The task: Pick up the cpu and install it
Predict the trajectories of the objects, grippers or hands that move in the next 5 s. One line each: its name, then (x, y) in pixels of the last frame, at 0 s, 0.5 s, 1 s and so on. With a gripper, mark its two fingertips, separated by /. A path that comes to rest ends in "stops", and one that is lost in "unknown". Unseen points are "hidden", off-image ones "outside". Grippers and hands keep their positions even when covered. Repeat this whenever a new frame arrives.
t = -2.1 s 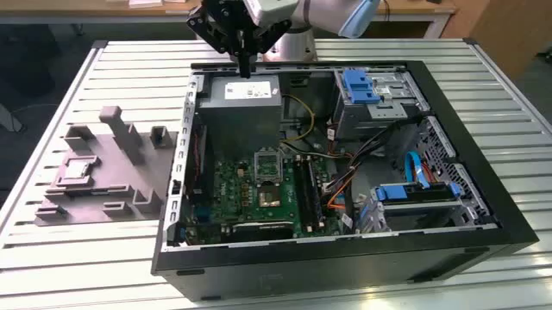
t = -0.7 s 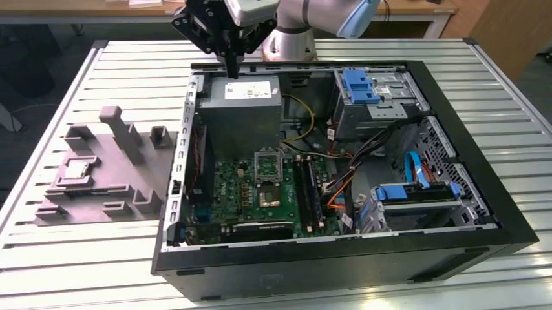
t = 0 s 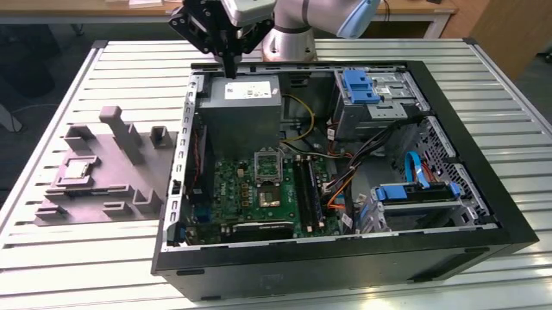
gripper: (233, 78)/(232, 78) (232, 78)/(232, 78) (231, 78)/(231, 78) (230, 78)/(230, 78) (228, 78)/(227, 78) (226, 78)/(225, 78) (224, 78)/(223, 78) stops

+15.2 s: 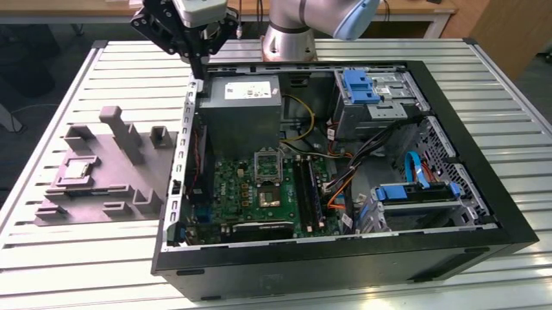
gripper: (202, 79)/(202, 79) (201, 79)/(201, 79) (200, 79)/(199, 79) (199, 79)/(198, 79) (197, 79)/(197, 79) (196, 79)/(196, 79) (195, 79)/(195, 79) (194, 80)/(193, 80) stops

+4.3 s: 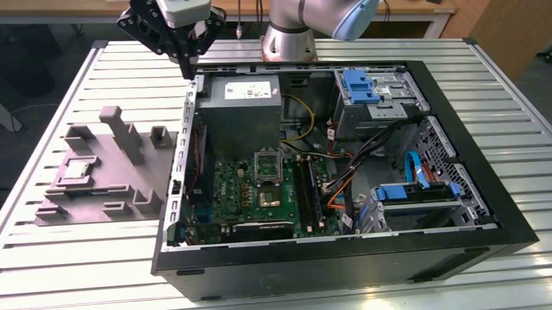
gripper: (192, 80)/(191, 80) (191, 80)/(190, 80) (189, 80)/(189, 80) (187, 80)/(187, 80) (186, 80)/(185, 80) (185, 80)/(184, 80) (183, 80)/(183, 80) (181, 80)/(181, 80) stops

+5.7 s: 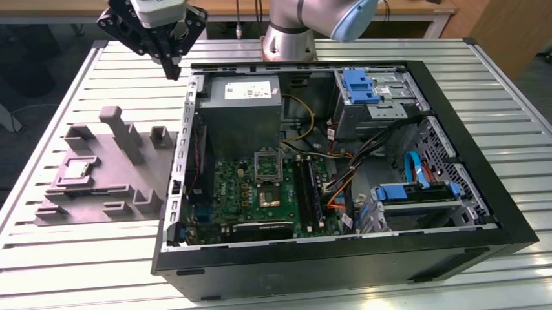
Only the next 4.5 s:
gripper: (175, 80)/(175, 80) (174, 80)/(174, 80) (173, 81)/(172, 81) (171, 81)/(171, 81) (170, 81)/(169, 81) (168, 81)/(168, 81) (167, 81)/(166, 81) (165, 81)/(165, 81) stops

